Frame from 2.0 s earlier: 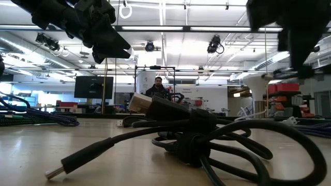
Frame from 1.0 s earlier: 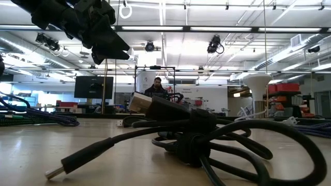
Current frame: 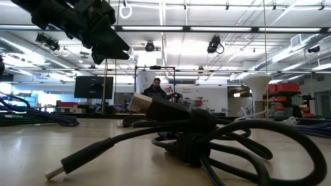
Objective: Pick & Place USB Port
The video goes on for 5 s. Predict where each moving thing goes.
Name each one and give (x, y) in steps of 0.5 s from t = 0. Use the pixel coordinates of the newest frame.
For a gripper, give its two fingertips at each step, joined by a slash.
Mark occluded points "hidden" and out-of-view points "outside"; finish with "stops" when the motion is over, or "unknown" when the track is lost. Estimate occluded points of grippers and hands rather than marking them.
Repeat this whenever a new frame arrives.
purple braided USB cable: (317, 130) (317, 130) (317, 130) (304, 129) (301, 104) (299, 76) hidden hidden hidden hidden hidden
robot's left gripper: (129, 58)/(129, 49) (129, 58)/(129, 49) (128, 60)/(127, 52) (126, 63)/(125, 55) stops
robot's right gripper: outside outside (302, 115)/(311, 115) (281, 134)/(299, 135) (299, 139)/(300, 139) (301, 82)/(301, 82) outside outside outside stops

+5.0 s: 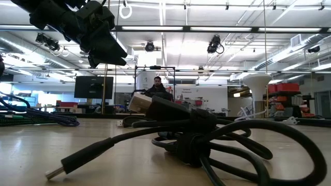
purple braided USB cable: (48, 117) (48, 117) (48, 117) (48, 117) (48, 117) (48, 117) (53, 115) (92, 80) (126, 18) (129, 17) (140, 18)
robot's left gripper: (126, 64)/(126, 56) (126, 64)/(126, 57) (126, 64)/(126, 57) (112, 76)/(112, 67) (64, 100)/(53, 96) (60, 110)/(51, 112) (57, 123)/(51, 126) (103, 82)/(103, 82) (133, 16)/(133, 16) (139, 11)/(139, 10) (151, 10)/(151, 9)
robot's right gripper: outside outside outside (269, 36)/(271, 39) (208, 47)/(213, 47) (186, 45)/(190, 47) (181, 52)/(185, 53) (178, 53)/(183, 55) (151, 24)/(155, 29) (146, 5)/(149, 11) outside/(149, 2)

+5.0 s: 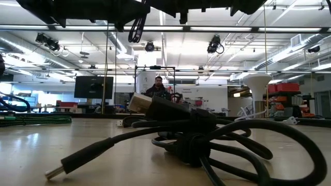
purple braided USB cable: (140, 18) (142, 20) (176, 9) hidden hidden hidden hidden hidden hidden hidden hidden
robot's left gripper: (151, 10)/(151, 9) (152, 11)/(152, 7) (139, 8)/(140, 3) (134, 15)/(135, 10) (133, 21)/(134, 17) (132, 24)/(134, 20) (131, 27)/(133, 23) (131, 27)/(133, 23) (131, 29)/(132, 25) stops
robot's right gripper: outside/(149, 2) (149, 3)/(149, 4) outside outside outside outside outside outside outside outside outside

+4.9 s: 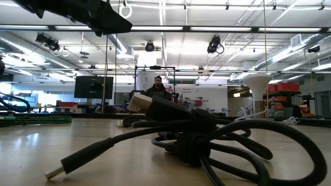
green braided USB cable: (33, 120) (33, 120) (33, 120) (32, 120) (32, 120) (34, 120) (75, 88) (123, 50) (170, 13) hidden hidden
robot's left gripper: (131, 30)/(132, 26) (112, 65)/(115, 61) (49, 91)/(54, 88) (26, 104)/(33, 104) (28, 124)/(34, 127) (27, 128)/(28, 128) (111, 64)/(111, 64) outside outside outside (160, 2)/(161, 1)
robot's right gripper: outside (252, 36)/(254, 39) (213, 38)/(217, 41) (208, 48)/(211, 51) (207, 47)/(210, 50) (206, 45)/(208, 48) (204, 42)/(206, 46) outside/(190, 4) outside outside outside

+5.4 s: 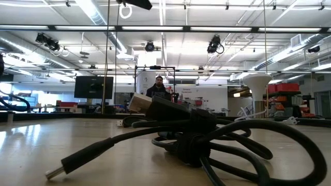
robot's left gripper: (150, 9)/(150, 8) (147, 14)/(147, 13) (146, 16)/(146, 15) (146, 15)/(147, 14) (146, 15)/(146, 14) (143, 18)/(144, 17) (142, 20)/(142, 19) (140, 21)/(141, 20) (125, 23)/(125, 22) (107, 27)/(108, 27) (124, 45)/(124, 44)
robot's right gripper: outside outside outside outside outside outside outside outside (238, 31)/(238, 41) (179, 82)/(182, 88) (169, 81)/(172, 87)

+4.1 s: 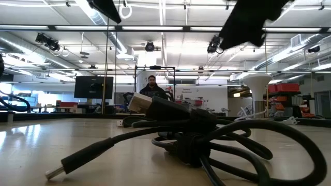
black bundled USB cable: (144, 122) (144, 122) (144, 122) (144, 122) (147, 122) (153, 121) stops
robot's left gripper: (119, 23)/(120, 22) (105, 34)/(105, 33) (126, 60)/(126, 59) (149, 97)/(150, 97) (153, 111)/(154, 112) (164, 108)/(165, 108) (166, 106)/(167, 106) (163, 108)/(166, 108) (164, 114)/(167, 113) (171, 114)/(172, 114) (165, 94)/(165, 94)
robot's right gripper: (222, 39)/(222, 49) (174, 83)/(177, 89) (168, 78)/(171, 85) (169, 76)/(171, 82) (166, 73)/(169, 79) (167, 74)/(169, 80) (168, 75)/(170, 80) stops

